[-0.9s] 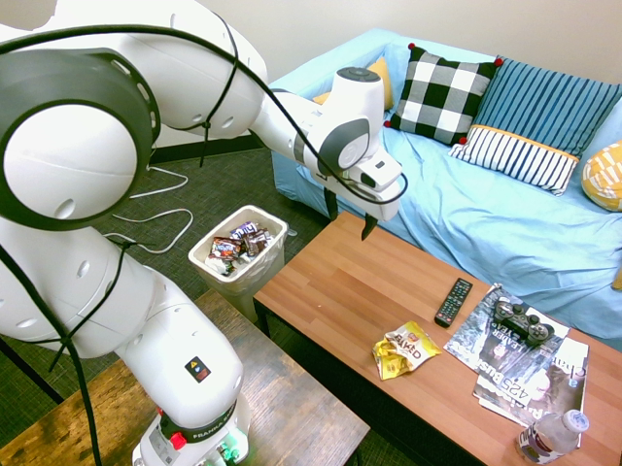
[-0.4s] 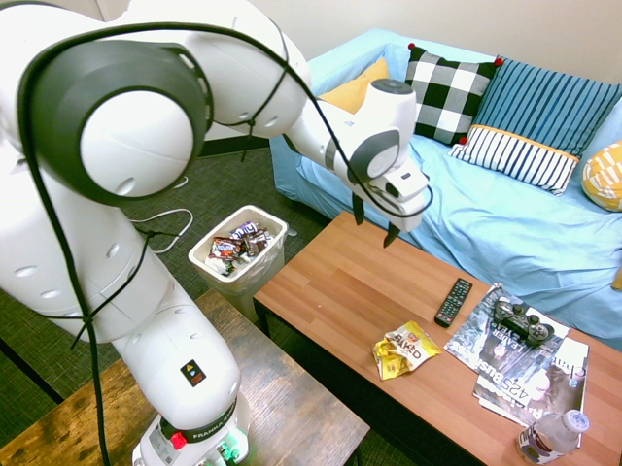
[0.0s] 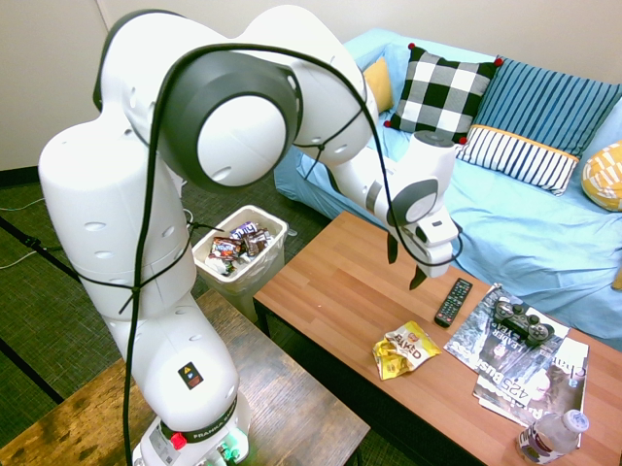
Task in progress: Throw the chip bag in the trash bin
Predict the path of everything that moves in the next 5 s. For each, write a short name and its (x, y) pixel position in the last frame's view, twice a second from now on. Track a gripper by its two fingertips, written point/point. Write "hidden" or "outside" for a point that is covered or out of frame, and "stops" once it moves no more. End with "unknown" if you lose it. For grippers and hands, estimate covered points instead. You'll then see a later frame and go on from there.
yellow chip bag: (405, 350) (405, 350) (405, 350) (405, 350) (403, 349) (400, 345) (402, 328) (373, 254) (303, 187) (263, 192) (257, 220)
gripper: (413, 286)/(394, 261) (419, 331)/(403, 305) (416, 349)/(402, 323) (416, 352)/(402, 327) (414, 346)/(403, 327) (413, 343)/(405, 330) (411, 327)/(411, 327) (392, 245)/(392, 245) (312, 161)/(312, 161) (256, 181)/(256, 181) (243, 196)/(243, 196)

